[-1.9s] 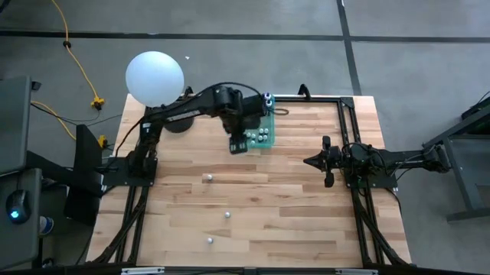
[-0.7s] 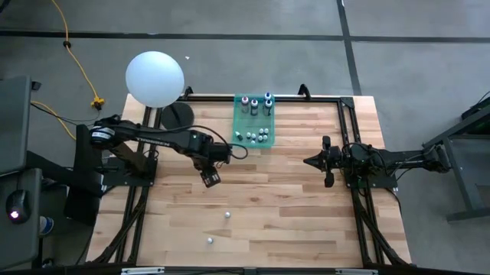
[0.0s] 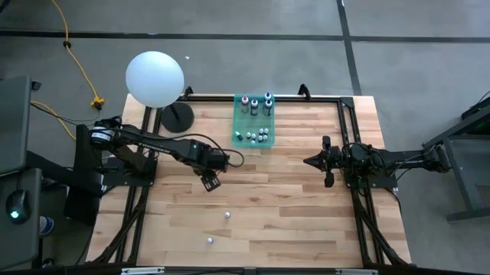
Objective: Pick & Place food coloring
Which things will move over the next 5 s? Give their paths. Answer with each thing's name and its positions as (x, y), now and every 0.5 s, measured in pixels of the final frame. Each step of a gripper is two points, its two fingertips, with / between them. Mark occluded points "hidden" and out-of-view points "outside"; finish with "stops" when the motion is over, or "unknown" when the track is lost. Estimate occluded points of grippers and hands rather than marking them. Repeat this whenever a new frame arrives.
robot's left gripper: (207, 170)/(211, 176) (211, 173)/(214, 180) (210, 176)/(213, 182) (213, 176)/(216, 182) (214, 176)/(217, 182) (215, 178)/(216, 180) (217, 178)/(217, 180) (228, 172)/(228, 174) (242, 153)/(242, 154) (246, 133)/(247, 134) (245, 122)/(246, 124)

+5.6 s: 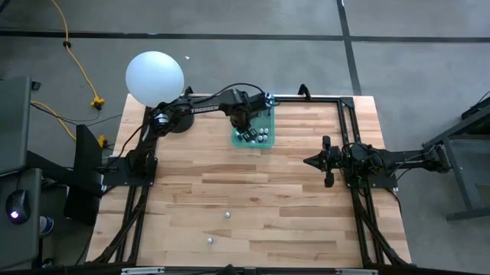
robot's left gripper: (242, 128)/(243, 129) (244, 128)/(245, 130) (244, 131)/(245, 133) (245, 132)/(246, 133) (244, 130)/(247, 135) (244, 124)/(247, 129) (245, 121)/(247, 127) (235, 146)/(236, 154) (227, 184)/(226, 192) (220, 203)/(217, 210) (224, 209)/(220, 216)

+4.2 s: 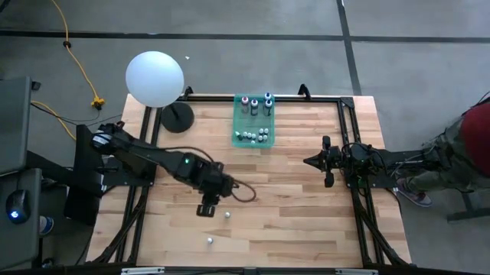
robot's left gripper: (221, 193)/(220, 200) (221, 206)/(218, 213) (227, 210)/(223, 217) (227, 212)/(224, 218) (230, 213)/(227, 219) (230, 213)/(226, 218) (229, 214)/(228, 216) (234, 209)/(232, 212) (244, 182)/(244, 184) (250, 140)/(251, 142) (251, 127)/(252, 129)

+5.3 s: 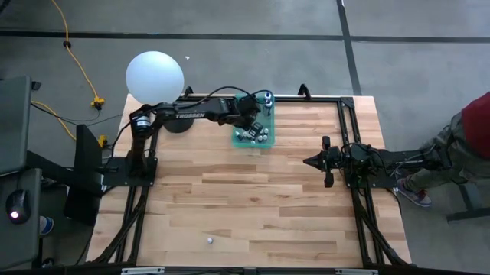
robot's left gripper: (248, 120)/(250, 121) (246, 120)/(248, 121) (246, 123)/(249, 124) (248, 124)/(251, 126) (248, 125)/(252, 128) (248, 123)/(255, 128) (260, 114)/(266, 121) (259, 133)/(263, 143) (230, 171)/(231, 182) (206, 199)/(203, 210) (201, 220)/(192, 229)

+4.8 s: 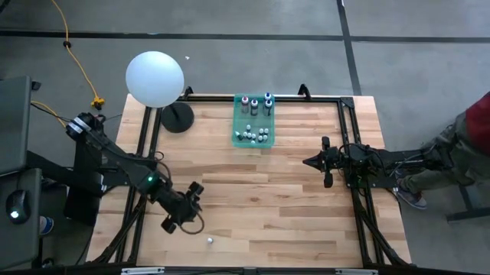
robot's left gripper: (202, 211)/(195, 221) (207, 226)/(198, 234) (211, 234)/(202, 242) (214, 236)/(206, 245) (213, 236)/(206, 246) (212, 236)/(207, 247) (212, 238)/(208, 245) (210, 241)/(210, 242) (212, 237)/(212, 238) (224, 229)/(224, 230) (240, 193)/(240, 194)

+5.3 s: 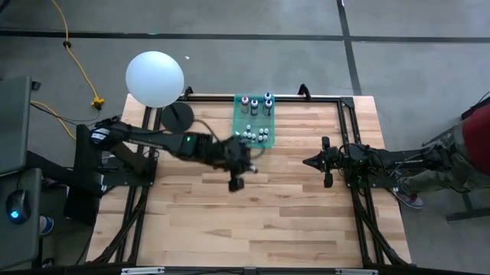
robot's left gripper: (253, 168)/(253, 169) (251, 118)/(252, 119) (258, 112)/(258, 113) (259, 121)/(260, 122) (255, 124)/(256, 125) (256, 127)/(257, 128) (256, 128)/(257, 129) (254, 128)/(257, 131) (256, 127)/(258, 130) (264, 121)/(267, 126) (288, 138)/(289, 150)

